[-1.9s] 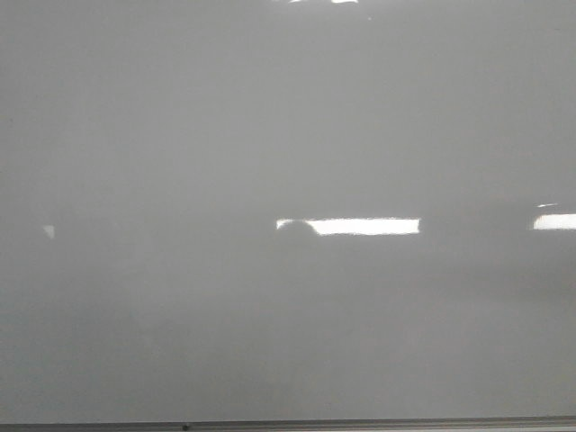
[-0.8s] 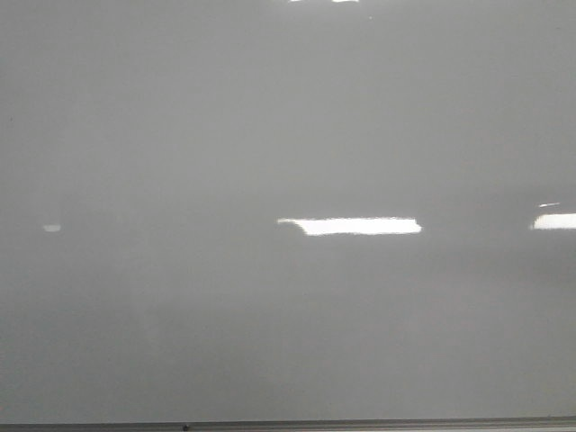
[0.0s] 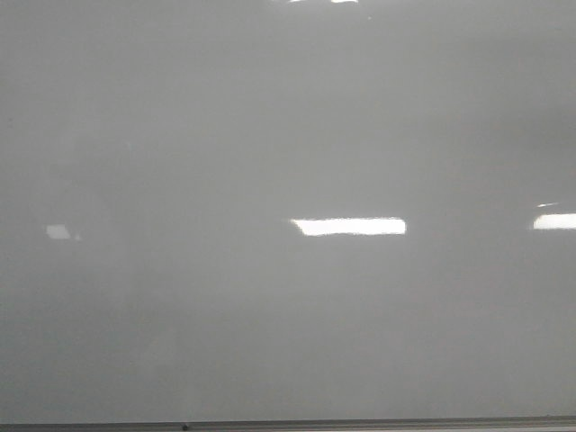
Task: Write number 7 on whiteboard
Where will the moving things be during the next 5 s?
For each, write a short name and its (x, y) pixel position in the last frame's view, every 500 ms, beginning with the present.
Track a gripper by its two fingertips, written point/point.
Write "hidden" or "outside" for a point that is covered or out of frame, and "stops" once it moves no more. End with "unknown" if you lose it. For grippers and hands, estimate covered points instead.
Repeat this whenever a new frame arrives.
whiteboard marker with taped red magnet: hidden hidden hidden hidden hidden hidden hidden hidden hidden (137, 77) (252, 98)
left gripper: outside outside outside outside outside outside outside outside outside (94, 151)/(112, 126) (186, 193)/(211, 167)

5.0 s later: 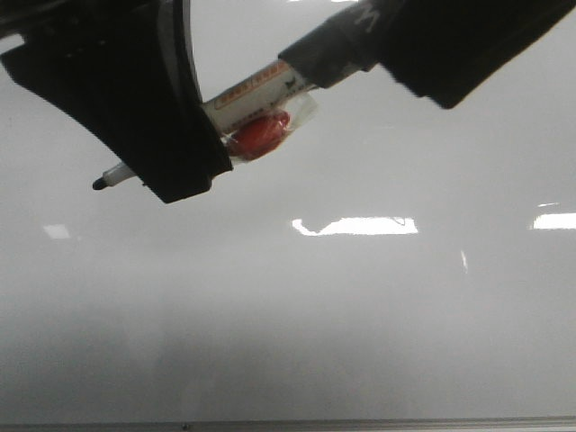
whiteboard marker with taped red magnet: (254, 98) (257, 95) (254, 101) (367, 80) (357, 73) (345, 66) (341, 69) (372, 112) (379, 134) (403, 67) (428, 14)
left gripper: (187, 193)/(212, 167) (192, 191)/(216, 164) (187, 198)/(214, 170) (21, 55)/(43, 21) outside outside outside outside outside (151, 61)/(135, 36) (221, 73)/(203, 49)
right gripper: (419, 85)/(396, 50) (320, 103)/(296, 61) (319, 95)/(293, 54) (428, 69)/(401, 38) (403, 67)/(382, 40) (375, 66)/(361, 43) (360, 73)/(351, 53) (400, 118)/(391, 97) (416, 144)/(405, 122) (494, 77)/(477, 53) (553, 24)/(533, 0)

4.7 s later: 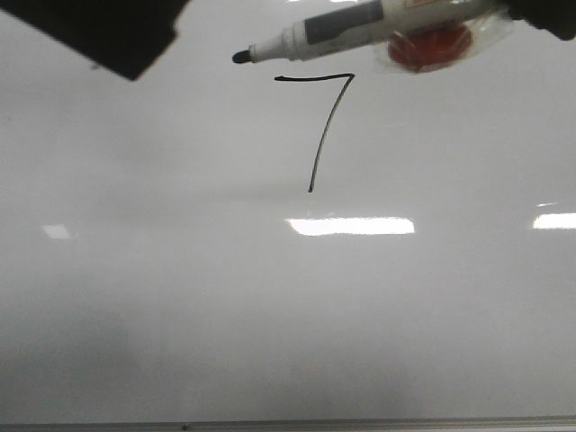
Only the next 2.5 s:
left gripper: (151, 61)/(135, 36) (273, 82)/(254, 59) (368, 99)/(347, 77) (364, 99)/(347, 79) outside outside

